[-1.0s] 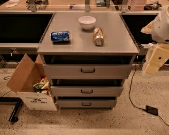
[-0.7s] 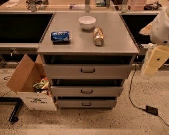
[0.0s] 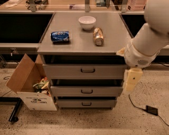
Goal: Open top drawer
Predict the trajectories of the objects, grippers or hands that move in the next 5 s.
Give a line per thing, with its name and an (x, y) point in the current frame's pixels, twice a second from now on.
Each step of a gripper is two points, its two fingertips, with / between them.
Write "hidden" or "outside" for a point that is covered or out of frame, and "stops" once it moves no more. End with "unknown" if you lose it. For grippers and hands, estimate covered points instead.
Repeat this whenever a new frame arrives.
gray drawer with black handle: (87, 68) (87, 68) (87, 68) (87, 68) (87, 68) (87, 68) (87, 68) (87, 68) (88, 70) (88, 75) (88, 76)
robot gripper: (117, 54)/(126, 93) (109, 66)/(119, 101) (109, 65)/(118, 98) (109, 64)/(118, 94) (109, 63)/(117, 90) (109, 62)/(116, 88) (109, 62)/(114, 86) (108, 63)/(112, 85) (106, 67)/(110, 83) (107, 77)/(110, 87) (106, 80)/(110, 87)

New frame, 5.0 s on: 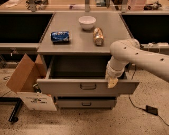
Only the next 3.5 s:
gray drawer with black handle: (88, 76) (88, 76) (88, 75) (88, 76) (88, 80) (88, 84) stops
robot gripper: (106, 80)/(110, 87) (106, 79)/(110, 89) (105, 77)/(112, 93) (104, 77)/(116, 103) (105, 86)/(114, 104) (107, 92)/(113, 104) (109, 88)/(116, 104) (110, 85)/(119, 104)

